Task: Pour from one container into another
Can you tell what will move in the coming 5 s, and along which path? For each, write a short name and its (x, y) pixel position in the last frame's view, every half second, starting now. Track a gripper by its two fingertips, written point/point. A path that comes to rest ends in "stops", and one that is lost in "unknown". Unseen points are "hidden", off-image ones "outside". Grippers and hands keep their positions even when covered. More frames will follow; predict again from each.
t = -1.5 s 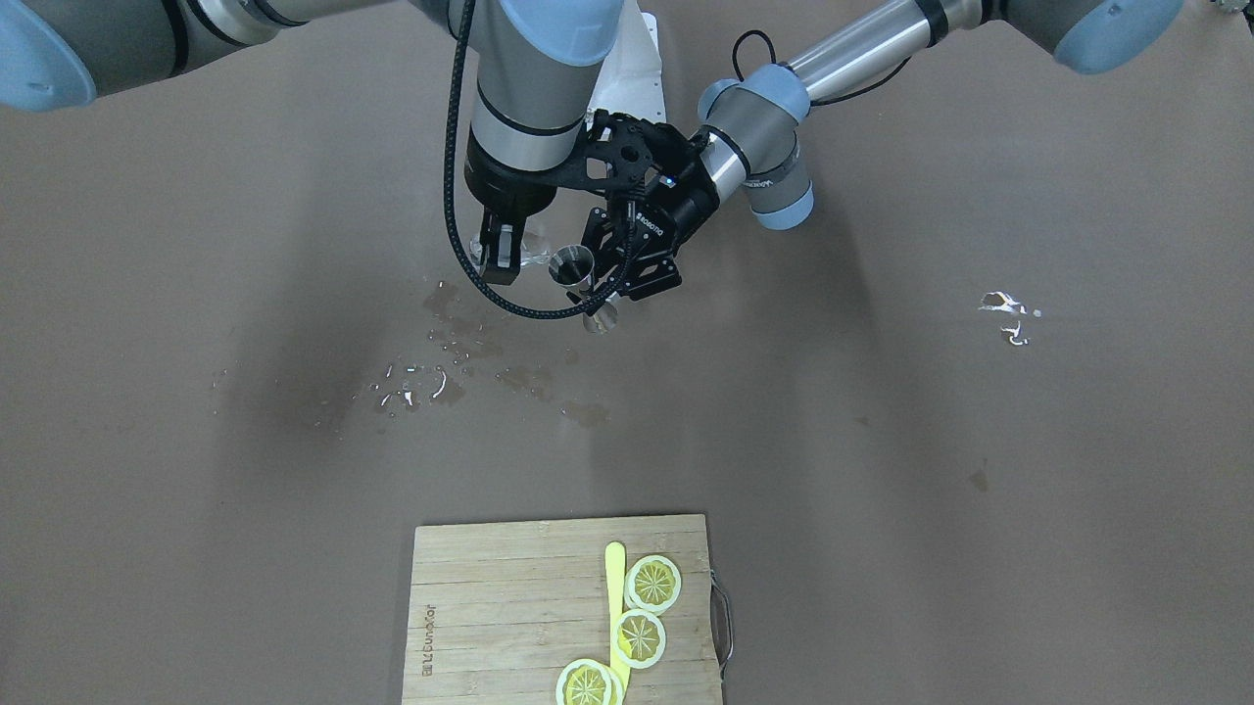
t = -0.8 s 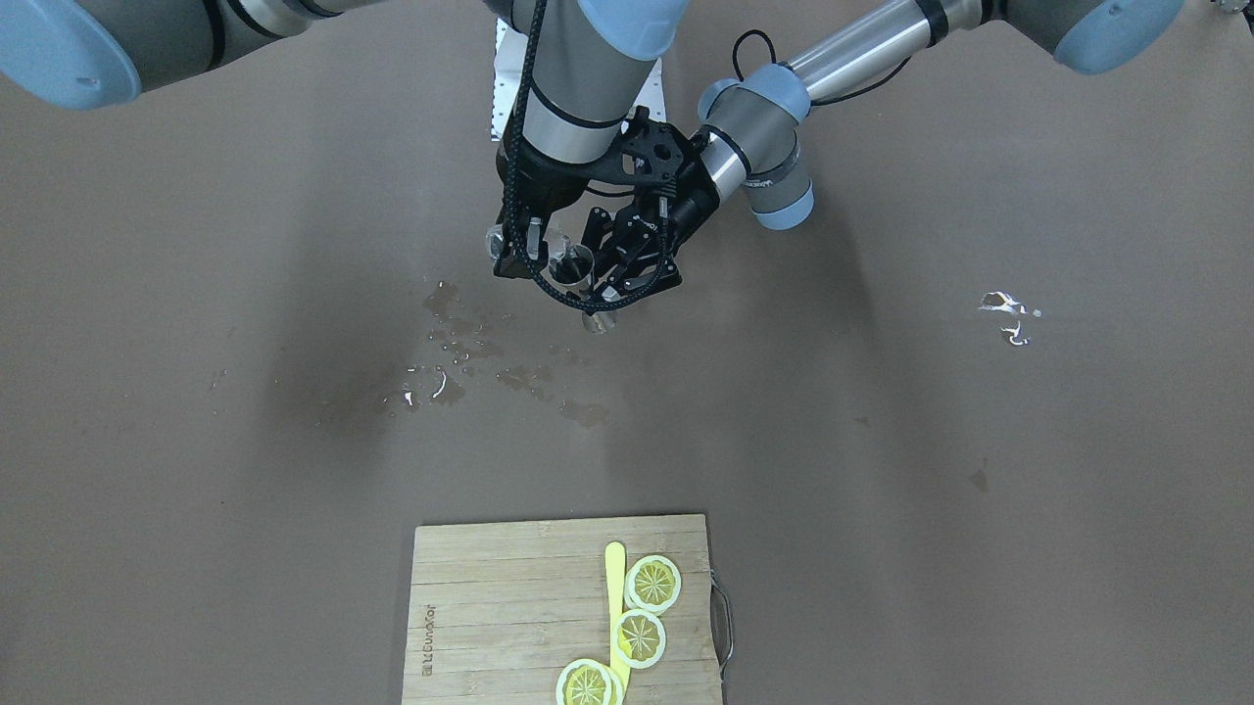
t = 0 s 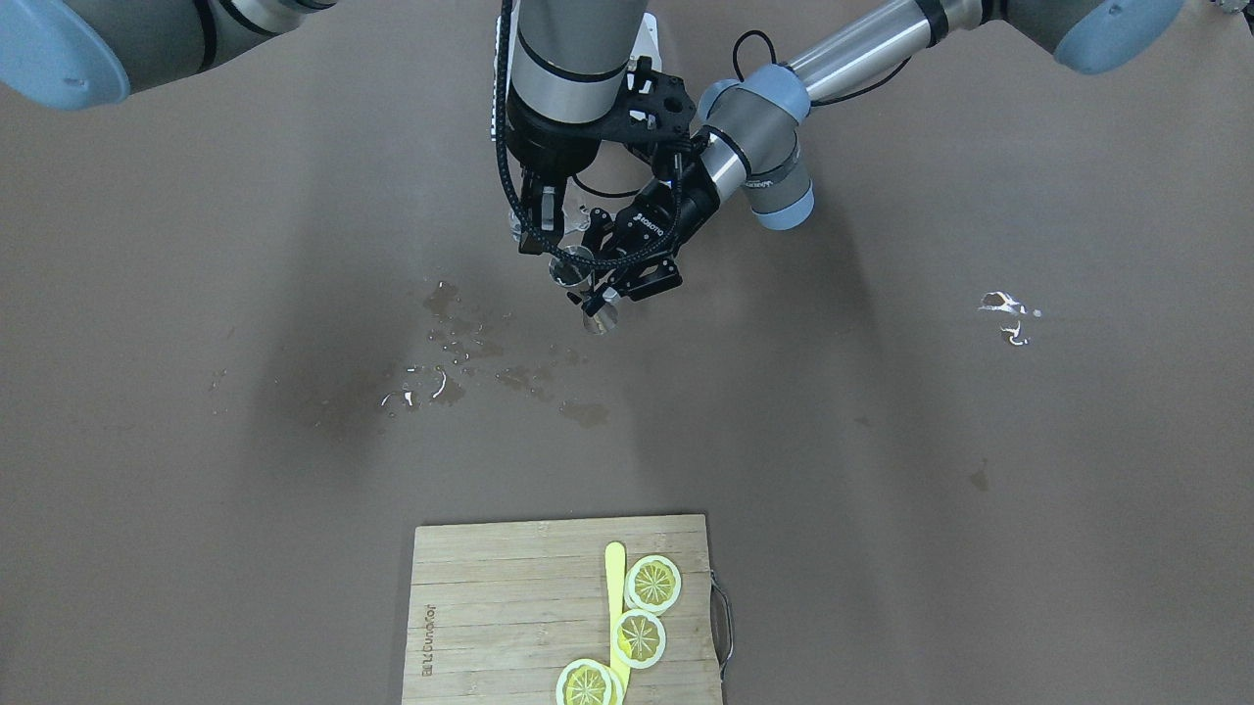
clear glass measuring cup: (549, 225) (512, 219) (476, 213) (461, 233) (451, 260) (419, 289) (371, 320) (322, 350) (261, 365) (207, 374) (234, 374)
steel jigger: (584, 290) (586, 290) (587, 290) (628, 290) (680, 290) (752, 287) (839, 283) (926, 279) (965, 305) (989, 335) (997, 338)
robot's left gripper: (584, 315)/(573, 305) (584, 315)/(572, 305) (586, 316)/(574, 306) (597, 324)/(584, 314) (658, 326)/(645, 316) (767, 308)/(752, 298) (854, 293)/(837, 285) (934, 305)/(916, 298) (962, 320)/(943, 314) (988, 360)/(969, 355) (998, 357)/(980, 355)
robot's right gripper: (529, 211)/(529, 251) (505, 201)/(505, 241) (455, 210)/(454, 248) (427, 237)/(424, 275) (440, 264)/(433, 301) (432, 297)/(418, 337) (386, 307)/(366, 350) (351, 352)/(329, 395) (291, 369)/(266, 409) (240, 380)/(210, 415) (269, 380)/(242, 411)

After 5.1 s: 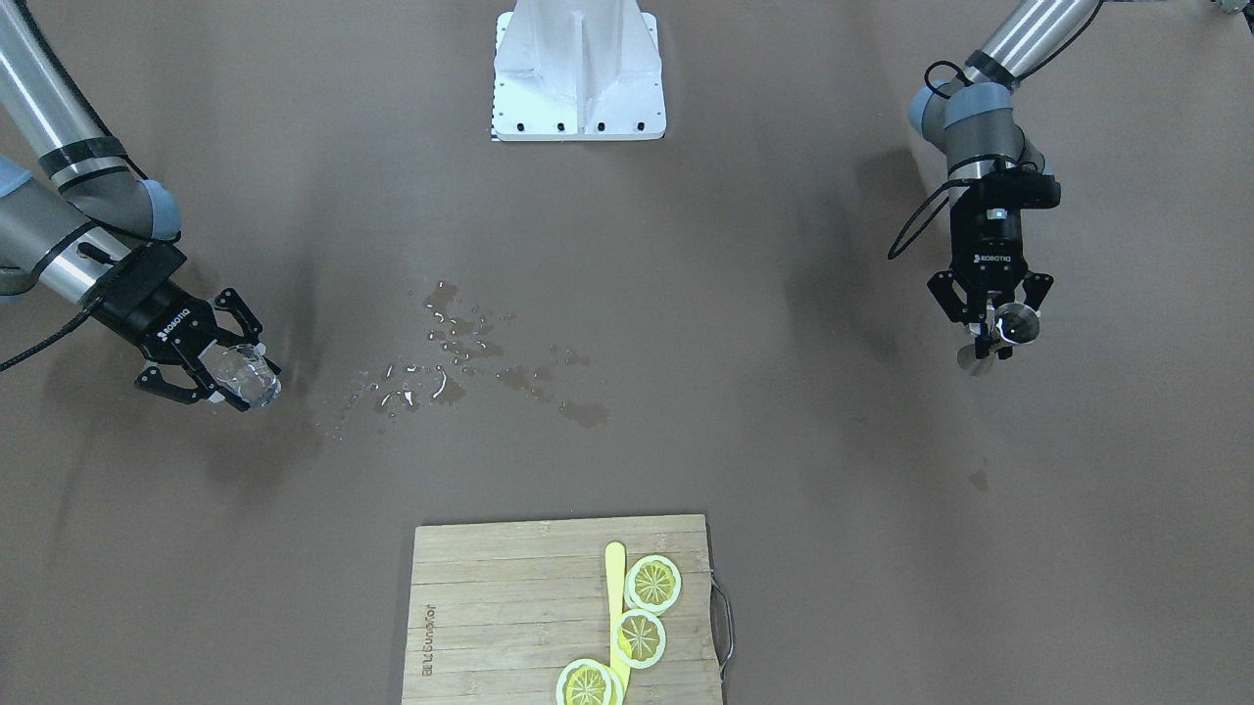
robot's left gripper: (1003, 359)/(985, 358) (1017, 366)/(1000, 367) (1021, 368)/(1006, 371) (1015, 364)/(1002, 368) (1017, 364)/(1003, 368) (1018, 362)/(999, 367) (1031, 345)/(975, 360) (1035, 317)/(972, 332) (1056, 268)/(990, 279) (1054, 230)/(977, 240) (1019, 234)/(934, 237)
robot's right gripper: (275, 378)/(248, 408) (278, 371)/(254, 401) (270, 368)/(248, 399) (267, 365)/(245, 396) (261, 357)/(242, 389) (264, 361)/(246, 393) (270, 347)/(237, 405) (270, 346)/(236, 406) (264, 348)/(227, 410) (255, 345)/(216, 409) (237, 351)/(195, 420)

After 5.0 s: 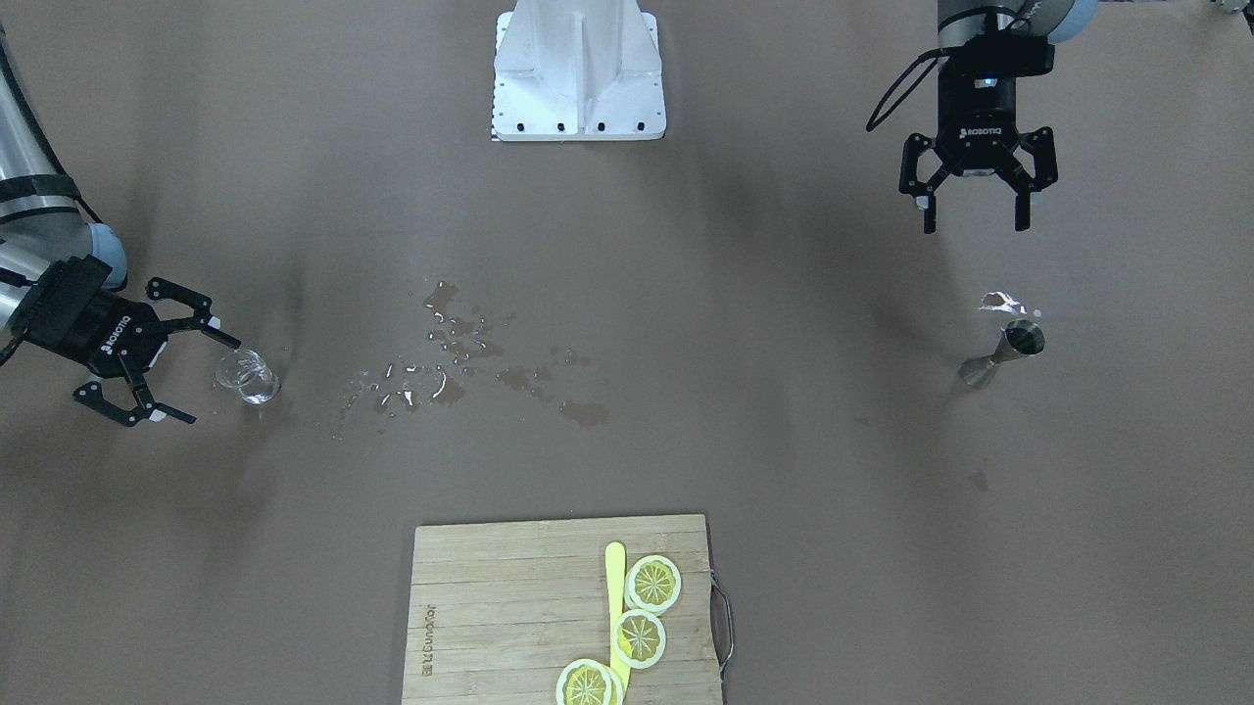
robot's left gripper: (1020, 234)/(934, 236) (1014, 294)/(921, 287) (1108, 358)/(1011, 340) (1252, 360)/(1156, 351) outside outside outside outside outside/(1245, 243) outside/(1247, 231) outside
robot's right gripper: (237, 351)/(195, 420) (221, 399)/(168, 471) (198, 444)/(133, 514) (168, 481)/(95, 539) (93, 501)/(6, 537) outside outside outside outside outside outside

